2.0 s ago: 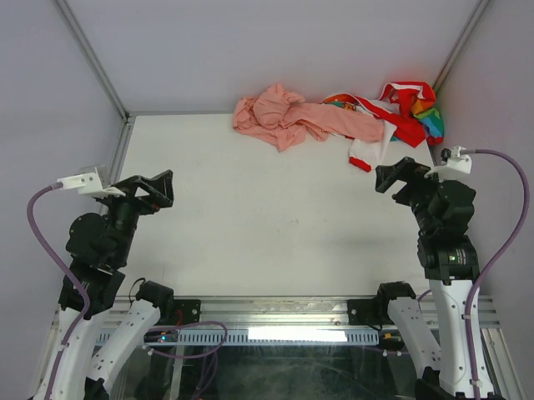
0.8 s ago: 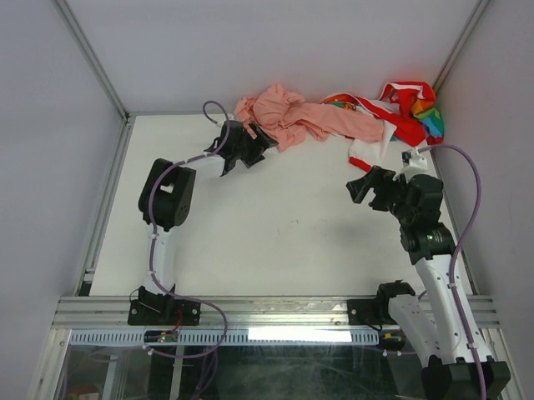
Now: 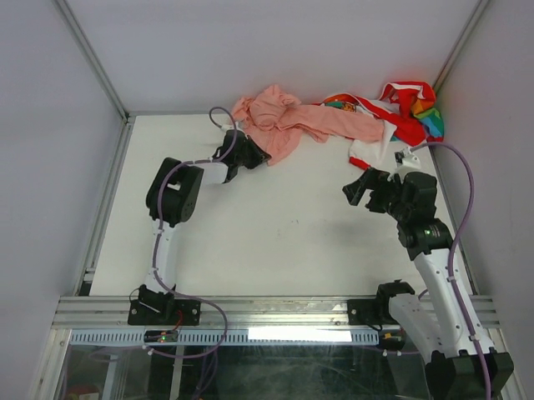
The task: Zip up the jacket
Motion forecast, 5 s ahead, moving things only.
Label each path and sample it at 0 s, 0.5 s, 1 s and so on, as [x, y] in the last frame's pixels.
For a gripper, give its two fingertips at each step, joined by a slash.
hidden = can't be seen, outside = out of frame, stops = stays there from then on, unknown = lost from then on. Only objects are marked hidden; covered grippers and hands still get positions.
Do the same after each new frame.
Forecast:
salmon pink jacket: [293, 123] [261, 185] [227, 220] [210, 225] [219, 192] [240, 158] [234, 167] [263, 203] stops
robot's left gripper: [270, 157]/[270, 156] [230, 193]/[230, 193] [202, 200]/[203, 200] [192, 199]/[192, 199] [162, 124]/[162, 123] [104, 75]/[105, 75] [98, 38]/[99, 38] [223, 75]/[227, 75] [206, 112]/[227, 112] [204, 191]/[225, 188] [223, 204]/[227, 204]
robot's right gripper: [344, 188]/[369, 192] [324, 191]/[348, 193] [259, 206]/[280, 194] [248, 228]/[252, 222] [315, 136]/[315, 136] [368, 107]/[368, 107] [381, 110]/[381, 110] [360, 144]/[361, 144] [329, 162]/[349, 162] [287, 219]/[306, 215] [288, 221]/[308, 218]

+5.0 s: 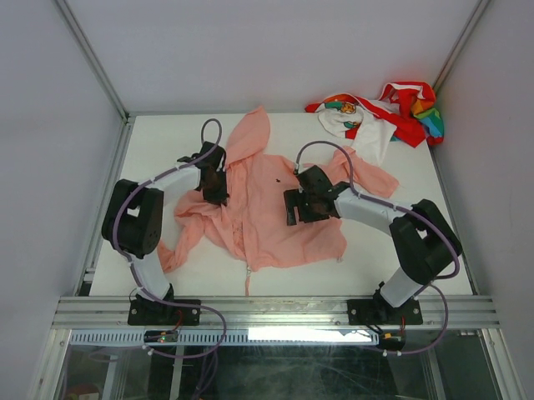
salmon pink jacket: [266, 204] [265, 197] [270, 192] [268, 192] [269, 192] [269, 192] [272, 192] stops
robot's left gripper: [224, 204]/[226, 204] [224, 139]/[225, 139] [239, 119]/[249, 117] [220, 182]/[234, 177] [227, 220]/[238, 213] [236, 218]/[237, 218] [221, 203]/[224, 201] [221, 225]/[230, 222] [237, 237]/[244, 236] [236, 247]/[243, 246] [242, 223]/[252, 219]
robot's right gripper: [289, 222]/[309, 218] [298, 223]/[318, 220] [296, 213]/[318, 209] [289, 216]/[309, 213] [286, 221]/[305, 218] [288, 219]/[308, 217] [301, 213]/[322, 213] [280, 236]/[297, 231] [265, 255]/[277, 251] [269, 255]/[273, 253] [269, 246]/[269, 246]

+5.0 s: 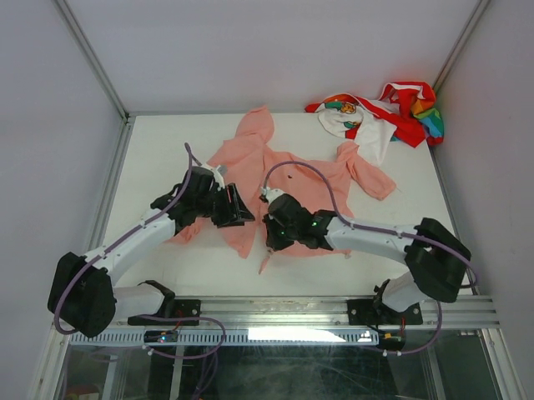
robot's left gripper: [244, 222]/[254, 218] [261, 215]/[269, 208] [258, 220]/[267, 212] [266, 212]/[267, 211] [267, 205]/[268, 205] [267, 205]/[268, 205] [265, 205]/[267, 204] [248, 220]/[256, 217] [238, 240]/[251, 241] [237, 246]/[250, 249] [238, 244]/[248, 247]
robot's right gripper: [268, 243]/[268, 243] [265, 227]/[265, 227] [266, 225]/[266, 225] [269, 226]/[269, 226] [270, 218]/[277, 216] [264, 223]/[273, 219] [268, 221]/[268, 221] [280, 214]/[280, 214] [284, 217]/[284, 217] stops

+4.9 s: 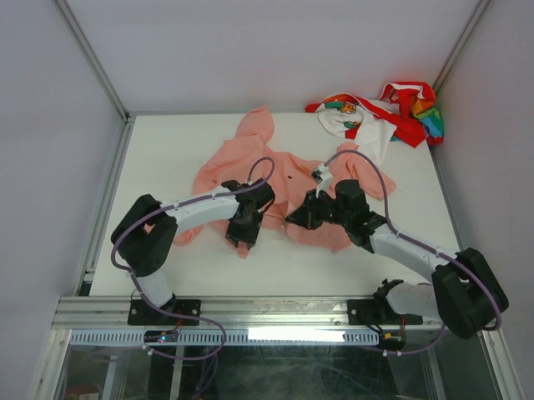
robot's left gripper: [238, 245]/[248, 248] [240, 245]/[248, 247] [245, 251]/[247, 251] [255, 220]/[255, 220] [257, 200]/[258, 200] [260, 196]/[260, 196] [260, 193]/[261, 193] [260, 194]/[261, 194] [261, 197]/[262, 197] [259, 203]/[260, 204] [257, 203]/[260, 204]
robot's right gripper: [286, 218]/[286, 218] [287, 218]/[287, 218] [287, 218]/[287, 218] [291, 211]/[291, 211] [280, 212]/[280, 212] [271, 209]/[271, 209] [268, 210]/[268, 210] [268, 209]/[268, 209] stops

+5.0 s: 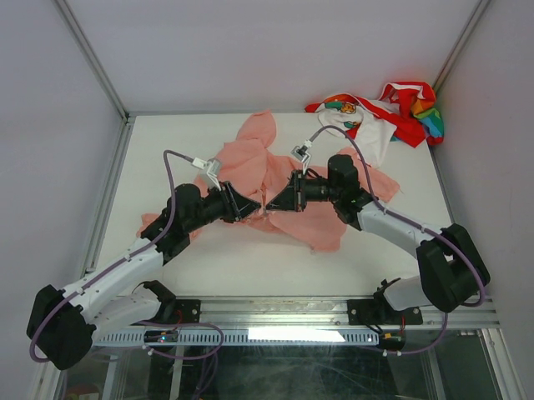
robot's left gripper: [257, 203]/[260, 203] [254, 200]/[259, 199] [255, 202]/[258, 201] [258, 204]/[259, 204] [259, 208]/[260, 208] [255, 209]/[260, 208] [250, 213]/[256, 207] [253, 212]/[257, 205] [256, 202]/[256, 201] [256, 204]/[256, 203] [260, 201]/[260, 200]
robot's right gripper: [266, 206]/[266, 206] [264, 203]/[264, 203] [264, 204]/[264, 204] [264, 204]/[264, 204] [261, 199]/[261, 199] [260, 192]/[260, 192] [262, 195]/[262, 195] [261, 194]/[261, 194] [260, 194]/[260, 194] [259, 194]/[259, 194] [266, 191]/[268, 191]

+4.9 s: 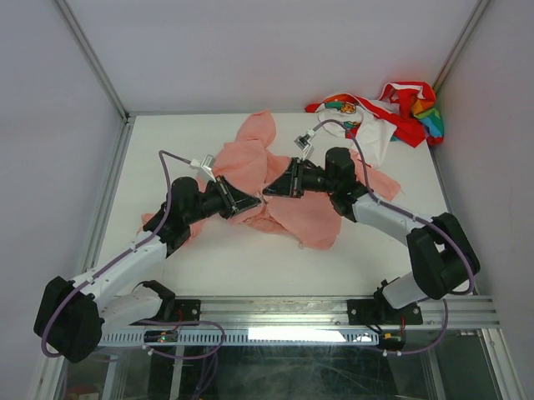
salmon pink jacket: [272, 188] [273, 188] [274, 188] [274, 188] [275, 191] [278, 203] [282, 214] [283, 220] stops
robot's left gripper: [260, 200]/[260, 199] [264, 197]/[264, 197] [267, 195]/[267, 195] [266, 197]/[267, 197] [259, 210]/[260, 209] [263, 230]/[263, 230] [240, 257]/[243, 257] [245, 197]/[261, 196] [272, 180]/[281, 182] [270, 204]/[270, 204] [251, 202]/[252, 202]
robot's right gripper: [264, 190]/[264, 190] [277, 203]/[282, 198] [268, 208]/[272, 204] [270, 206]/[270, 206] [264, 198]/[264, 198] [258, 184]/[258, 184] [293, 147]/[293, 147] [279, 162]/[279, 162] [277, 167]/[277, 167] [312, 144]/[312, 144] [311, 140]/[311, 140]

